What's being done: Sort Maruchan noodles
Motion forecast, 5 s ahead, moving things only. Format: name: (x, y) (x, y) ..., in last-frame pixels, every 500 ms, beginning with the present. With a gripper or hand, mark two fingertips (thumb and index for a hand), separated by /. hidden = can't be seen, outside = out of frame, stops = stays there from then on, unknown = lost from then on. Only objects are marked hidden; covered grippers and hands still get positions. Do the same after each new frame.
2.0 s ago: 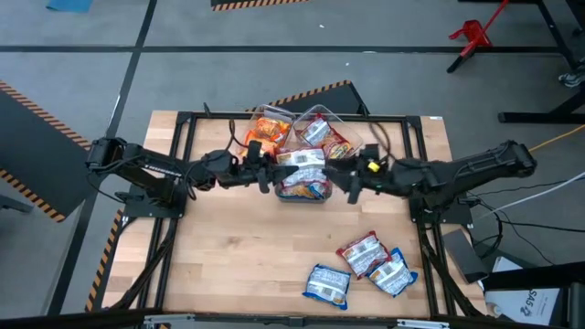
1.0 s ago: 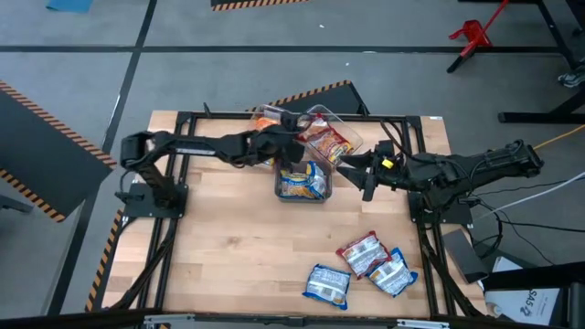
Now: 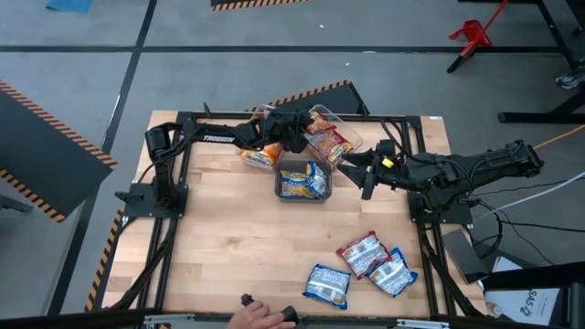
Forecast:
human hand: (294, 324)/(283, 315) (293, 327)/(293, 316) (301, 325)/(295, 310) (295, 326)/(289, 314) (285, 327)/(281, 320) (282, 327)/(276, 322) (289, 324)/(277, 319) (285, 313)/(274, 309) (286, 306)/(275, 303) (289, 302)/(278, 300) (292, 298)/(282, 296)
robot's left gripper: (315, 122)/(311, 128) (321, 114)/(316, 121) (318, 118)/(314, 125) (319, 118)/(313, 128) (313, 109)/(307, 120) (317, 129)/(314, 144) (311, 128)/(309, 142) (307, 121)/(307, 135) (308, 120)/(308, 134) (306, 118)/(305, 132) (314, 111)/(314, 126)

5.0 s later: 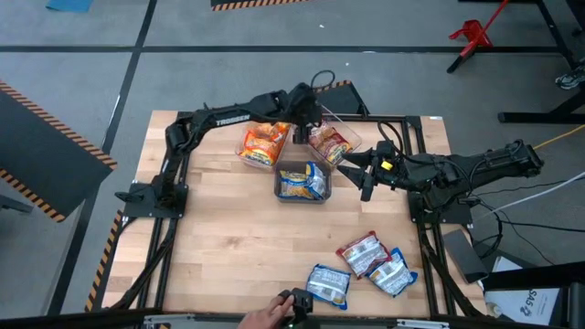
red noodle packet: (364, 254) (364, 254) (364, 254) (364, 254) (364, 254) (363, 255) (359, 253) (343, 222) (332, 182) (328, 172) (324, 170)
human hand: (292, 298)/(282, 296) (294, 296)/(282, 294) (276, 326)/(271, 322) outside outside outside outside outside outside outside outside
robot's left gripper: (314, 111)/(314, 126) (314, 122)/(313, 135) (308, 97)/(314, 113) (273, 135)/(283, 147) (279, 171)/(286, 187) (278, 174)/(285, 190) (278, 173)/(285, 189) (281, 166)/(290, 179) (311, 174)/(317, 185) (311, 170)/(319, 179) (313, 163)/(320, 172)
robot's right gripper: (338, 166)/(343, 156) (338, 166)/(343, 156) (340, 181)/(344, 171) (373, 222)/(382, 214) (364, 246)/(380, 237) (361, 251)/(372, 244) (362, 248)/(363, 247) (346, 221)/(346, 221) (342, 168)/(343, 167) (342, 165)/(342, 164) (334, 161)/(334, 161)

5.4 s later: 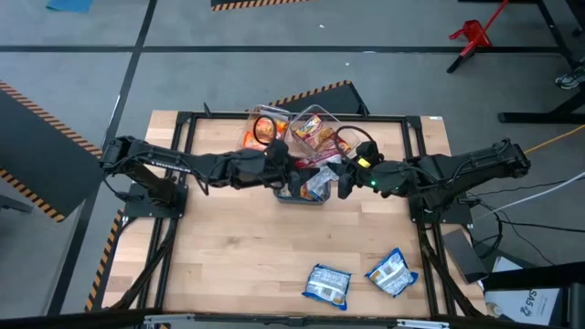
red noodle packet: (321, 167) (324, 157) (328, 147) (331, 136) (332, 139) (333, 141) (335, 143) (333, 145) stops
robot's left gripper: (313, 161)/(319, 169) (314, 161)/(316, 164) (307, 143)/(310, 147) (321, 129)/(323, 133) (335, 129)/(335, 133) (336, 129)/(335, 132) (338, 132)/(336, 136) (337, 131)/(335, 137) (334, 135)/(332, 141) (330, 145)/(328, 152) (328, 149)/(329, 157)
robot's right gripper: (329, 162)/(329, 162) (327, 165)/(332, 160) (346, 166)/(354, 155) (358, 163)/(366, 153) (360, 166)/(369, 156) (362, 166)/(370, 157) (362, 170)/(370, 160) (363, 171)/(371, 161) (363, 169)/(371, 158) (361, 170)/(369, 160) (353, 168)/(362, 158)

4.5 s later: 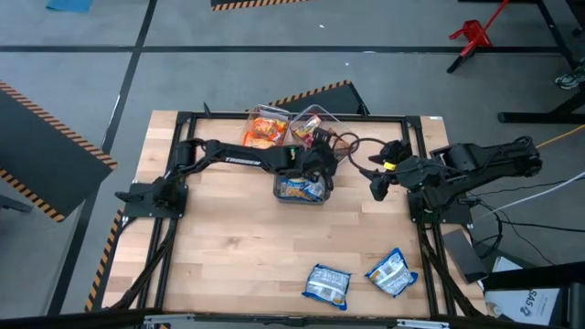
robot's left gripper: (330, 145)/(328, 152) (328, 149)/(329, 157) (314, 156)/(317, 166) (300, 153)/(304, 162) (299, 153)/(304, 162) (299, 156)/(304, 164) (292, 163)/(295, 172) (283, 192)/(285, 201) (279, 211)/(281, 220) stops
robot's right gripper: (361, 170)/(369, 160) (353, 168)/(362, 158) (327, 162)/(335, 153) (327, 162)/(335, 154) (329, 150)/(337, 142) (329, 158)/(337, 149) (348, 148)/(356, 138) (375, 191)/(382, 184) (383, 239)/(389, 229) (395, 256)/(407, 245) (389, 272)/(401, 260)

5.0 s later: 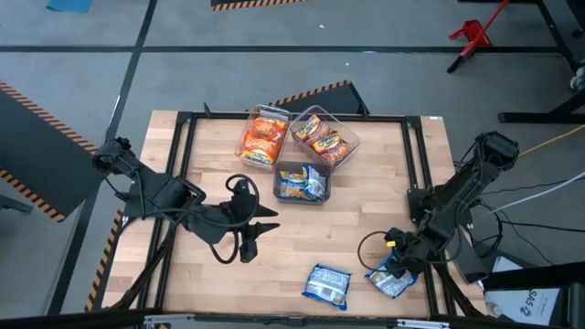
blue noodle packet: (392, 274) (394, 274) (383, 262) (354, 230) (334, 208) (327, 201) (321, 194) (312, 186) (294, 168) (290, 171) (299, 178)
robot's left gripper: (278, 215)/(280, 224) (278, 214)/(280, 223) (282, 201)/(285, 208) (303, 205)/(306, 212) (309, 194)/(314, 205) (313, 193)/(319, 203) (315, 190)/(319, 196) (310, 180)/(311, 184) (284, 157)/(285, 161) (286, 169)/(284, 171) (300, 183)/(298, 185)
robot's right gripper: (389, 272)/(401, 260) (390, 267)/(394, 264) (383, 255)/(383, 255) (351, 221)/(351, 220) (338, 199)/(338, 199) (330, 193)/(331, 193) (327, 195)/(328, 193) (337, 194)/(342, 184) (348, 183)/(352, 175) stops

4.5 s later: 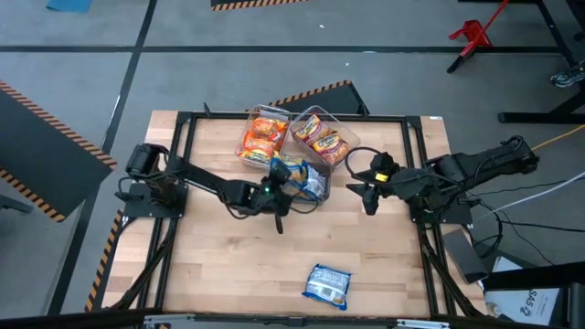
blue noodle packet: (290, 171) (299, 178) (307, 185) (309, 188) (306, 186) (301, 189) (304, 190) stops
gray plastic container: (302, 183) (306, 185) (310, 188) (311, 189) (311, 188) (311, 188) (315, 188) stops
blue and yellow noodle packet: (303, 184) (307, 186) (312, 189) (313, 190) stops
robot's left gripper: (286, 169)/(284, 171) (300, 183)/(298, 185) (302, 185)/(300, 190) (301, 192)/(299, 199) (302, 205)/(301, 213) (275, 198)/(275, 206) (274, 196)/(275, 204) (274, 195)/(276, 203) (273, 196)/(275, 204) stops
robot's right gripper: (347, 185)/(352, 177) (347, 186)/(352, 178) (342, 200)/(349, 186) (335, 207)/(345, 188) (323, 200)/(333, 182) (303, 189)/(306, 183) (318, 195)/(319, 193) (301, 195)/(302, 193) (302, 182)/(303, 180) (297, 201)/(298, 198) (297, 202)/(298, 200)

